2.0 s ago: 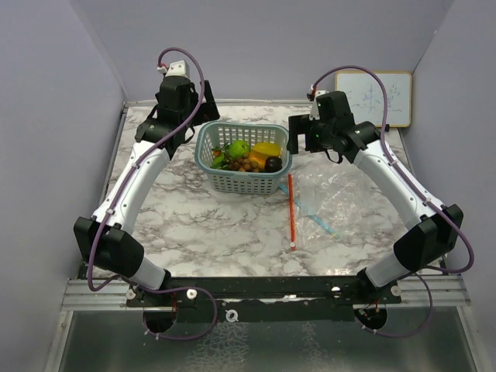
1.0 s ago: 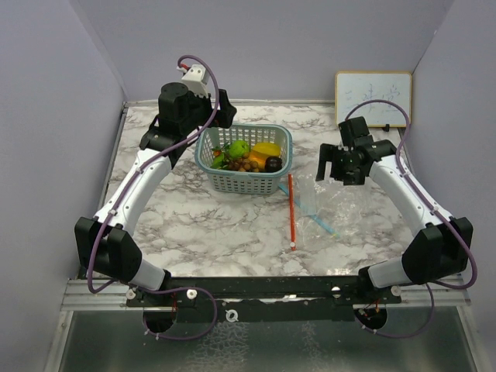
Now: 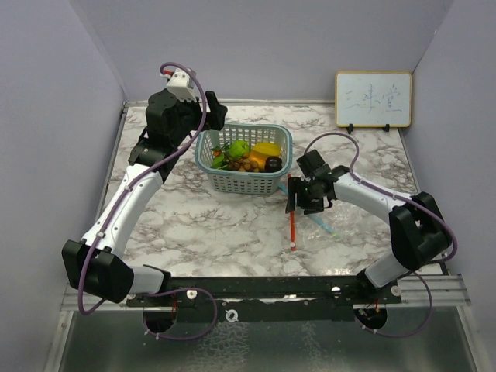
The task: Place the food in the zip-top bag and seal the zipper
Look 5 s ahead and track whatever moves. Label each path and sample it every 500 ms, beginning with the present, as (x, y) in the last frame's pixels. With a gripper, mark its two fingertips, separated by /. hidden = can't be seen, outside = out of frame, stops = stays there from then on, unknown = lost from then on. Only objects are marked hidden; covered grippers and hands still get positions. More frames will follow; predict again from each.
clear zip-top bag with orange zipper: (327, 211) (327, 211) (325, 210) (326, 205) (319, 169) (302, 146) (299, 142) (298, 141) (295, 141) (291, 138) (279, 127)
robot's left gripper: (198, 105)/(226, 108) (193, 103)/(222, 106) (192, 111)/(220, 114) (190, 112)/(219, 115) (204, 107)/(230, 113) (247, 115)/(259, 118) (266, 128)/(279, 131) (262, 129)/(274, 131) (265, 128)/(277, 129) (275, 124)/(280, 124) (275, 131)/(275, 131)
robot's right gripper: (287, 210)/(304, 212) (295, 216)/(302, 217) (288, 215)/(302, 215) (295, 215)/(297, 215) (295, 186)/(296, 186) (283, 143)/(285, 143) (274, 140)/(275, 140) (277, 133)/(278, 133) (277, 132)/(278, 131) (277, 137)/(278, 137) (285, 129)/(287, 129)

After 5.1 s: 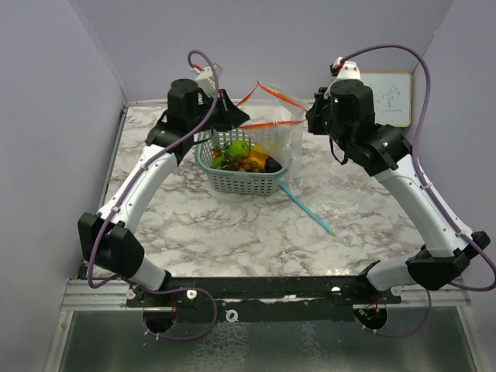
clear zip-top bag with orange zipper: (276, 124) (198, 106) (180, 118) (205, 142) (212, 140) (214, 142) (197, 148) (195, 156) (189, 157) (182, 161) (179, 163)
robot's left gripper: (250, 117)/(250, 117) (190, 92)/(190, 92) (183, 106)/(183, 106) (218, 132)/(218, 132) (224, 129)/(224, 129) (210, 118)/(210, 118) (149, 126)/(149, 126) (156, 151)/(156, 151) (162, 146)/(162, 146) (149, 152)/(149, 152) (149, 151)/(149, 151)
robot's right gripper: (309, 113)/(311, 113) (278, 102)/(280, 102) (244, 112)/(259, 108) (229, 125)/(243, 120) (223, 124)/(238, 121) (234, 120)/(235, 120) (213, 133)/(214, 133) (207, 153)/(225, 144) (202, 139)/(220, 127) (224, 138)/(246, 130) (221, 163)/(240, 155)

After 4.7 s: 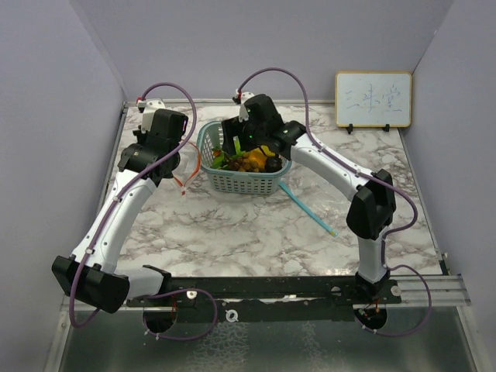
clear zip-top bag with orange zipper: (178, 163) (179, 163) (179, 163) (180, 163) (180, 163) (189, 163) (194, 162) (196, 160) (197, 158) (200, 147) (203, 135)
bunch of brown longans: (243, 164) (243, 169) (243, 170) (244, 172) (246, 172) (248, 170) (247, 170) (246, 170) (245, 170) (249, 142) (249, 116)
round green fruit: (239, 150) (234, 155) (232, 157) (231, 159) stops
robot's left gripper: (149, 152)/(149, 152) (149, 151)/(149, 151) (151, 150)/(151, 150) (153, 149)/(153, 149) (156, 150)/(156, 150) (168, 147)/(168, 147) (182, 147)/(182, 147) (181, 146)/(181, 146) (179, 143)/(179, 143) (177, 123)/(177, 123) (189, 122)/(189, 122)
robot's right gripper: (223, 149)/(243, 141) (222, 165)/(240, 157) (223, 154)/(242, 145) (220, 177)/(237, 165) (232, 176)/(245, 170) (255, 169)/(257, 169) (249, 154)/(262, 147) (237, 162)/(255, 153) (240, 173)/(250, 167) (240, 148)/(249, 144) (255, 104)/(262, 100)

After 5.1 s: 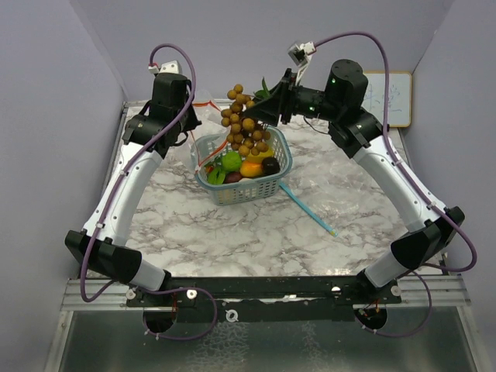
clear zip-top bag with orange zipper: (203, 133) (206, 134) (208, 132) (208, 124) (208, 116) (213, 106) (217, 108) (227, 117) (231, 119) (233, 115) (234, 114)
bunch of brown longans: (246, 121) (232, 139) (225, 137) (231, 121) (224, 128) (228, 126) (235, 110) (236, 121) (239, 121) (241, 115) (242, 114)
robot's left gripper: (192, 117)/(192, 117) (200, 116)/(200, 116) (206, 114)/(206, 114) (213, 117)/(213, 117) (219, 111)/(219, 111) (224, 106)/(224, 106) (228, 122)/(228, 122) (236, 110)/(236, 110) (237, 105)/(237, 105) (237, 100)/(237, 100) (239, 98)/(239, 98)
robot's right gripper: (246, 111)/(250, 105) (235, 126)/(234, 122) (225, 123)/(226, 123) (224, 95)/(230, 97) (216, 114)/(226, 115) (224, 98)/(234, 100) (230, 77)/(238, 82) (229, 99)/(238, 102) (234, 92)/(259, 91) (285, 99)/(300, 103) (259, 116)/(266, 118)

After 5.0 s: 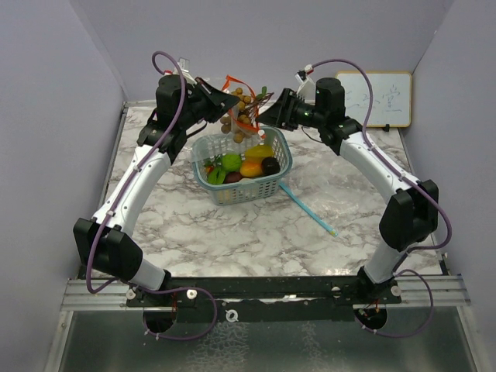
clear zip-top bag with orange zipper: (234, 114) (236, 112) (245, 109) (254, 111) (260, 132) (262, 131) (262, 128) (261, 121) (260, 115) (218, 104) (183, 128)
bunch of brown longans: (242, 114) (242, 114) (250, 102) (258, 104) (256, 138) (256, 138) (256, 137) (259, 132) (261, 128) (206, 120) (167, 146)
robot's left gripper: (239, 98)/(239, 98) (242, 95)/(242, 95) (230, 107)/(230, 107) (237, 112)/(237, 112) (248, 119)/(248, 119) (249, 119)/(249, 119) (249, 117)/(249, 117) (244, 118)/(244, 118) (241, 106)/(241, 106) (209, 73)/(209, 73) (154, 105)/(154, 105)
robot's right gripper: (257, 118)/(264, 121) (253, 114)/(256, 115) (262, 103)/(263, 103) (262, 106)/(266, 104) (262, 112)/(278, 106) (258, 95)/(274, 92) (253, 105)/(266, 103) (273, 101)/(275, 101) (267, 82)/(269, 81) (256, 84)/(258, 83) (239, 100)/(253, 92)

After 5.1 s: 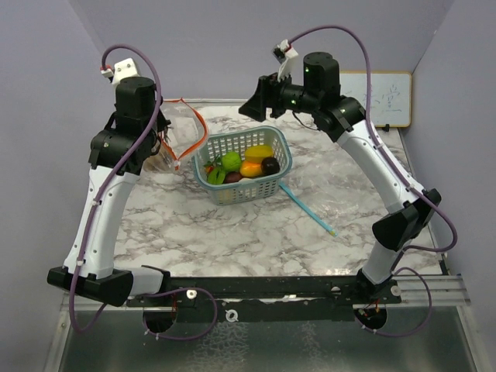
clear zip-top bag with orange zipper: (176, 136) (178, 135) (181, 135) (203, 146) (213, 159) (216, 160) (217, 163) stops
clear zip-top bag with blue zipper: (329, 194) (341, 196) (356, 200) (372, 204) stops
light blue plastic basket: (242, 165) (256, 168) (273, 172) (293, 175) stops
bunch of brown longans: (160, 153) (164, 154) (169, 155) (193, 160) (206, 171) (209, 173) (210, 175) stops
round green fruit: (231, 162) (243, 164) (259, 167) (277, 171) (277, 171) (276, 170) (259, 163) (221, 158) (227, 170) stops
robot's left gripper: (154, 113)/(154, 113) (151, 117)/(151, 117) (157, 115)/(157, 115) (190, 125)/(190, 125) (203, 141)/(203, 141) (205, 141)/(205, 141) (206, 149)/(206, 149) (209, 148)/(209, 148) (209, 147)/(209, 147) (210, 149)/(210, 149) (212, 150)/(212, 150)
robot's right gripper: (239, 110)/(253, 103) (239, 167)/(254, 161) (285, 178)/(305, 174) (289, 160)/(309, 157) (269, 163)/(289, 163) (269, 178)/(283, 178) (265, 148)/(279, 145) (220, 170)/(230, 163) (222, 159)/(244, 149) (263, 160)/(289, 156) (254, 176)/(274, 175)

